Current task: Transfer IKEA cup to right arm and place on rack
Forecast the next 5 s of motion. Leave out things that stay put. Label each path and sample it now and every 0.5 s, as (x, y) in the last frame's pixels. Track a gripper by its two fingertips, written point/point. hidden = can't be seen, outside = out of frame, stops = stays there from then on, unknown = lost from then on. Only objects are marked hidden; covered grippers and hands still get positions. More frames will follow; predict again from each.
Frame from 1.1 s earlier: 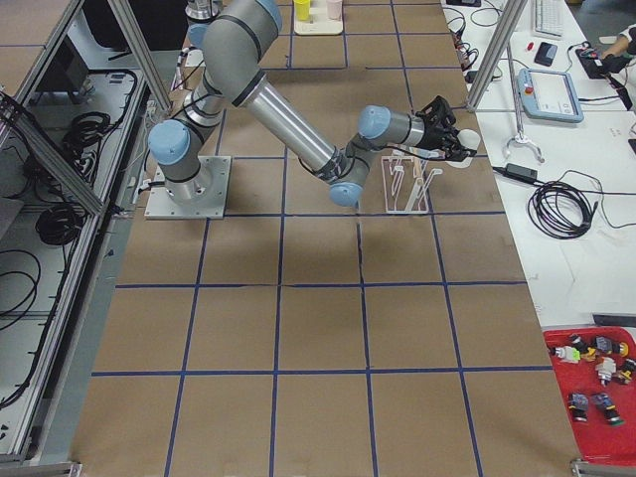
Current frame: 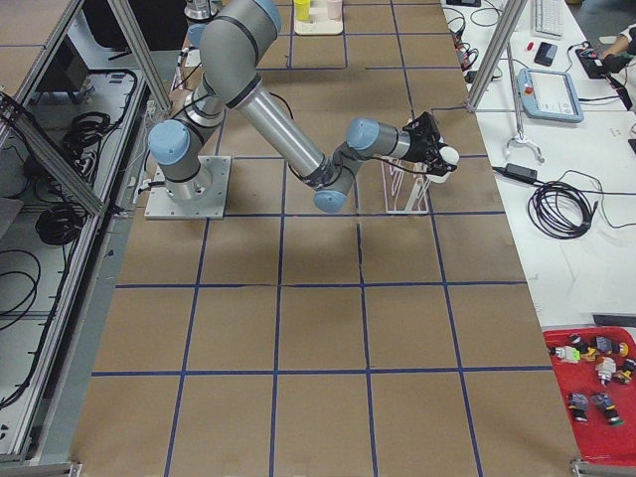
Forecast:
white cup: (443, 164) (434, 177) stops
robot's right gripper: (449, 150)/(456, 168) (446, 145)/(456, 169) (449, 129)/(460, 152) (440, 108)/(450, 131) (404, 79)/(412, 100) (354, 60)/(358, 82) (326, 61)/(325, 83) (331, 60)/(329, 82) (336, 56)/(337, 77) stops

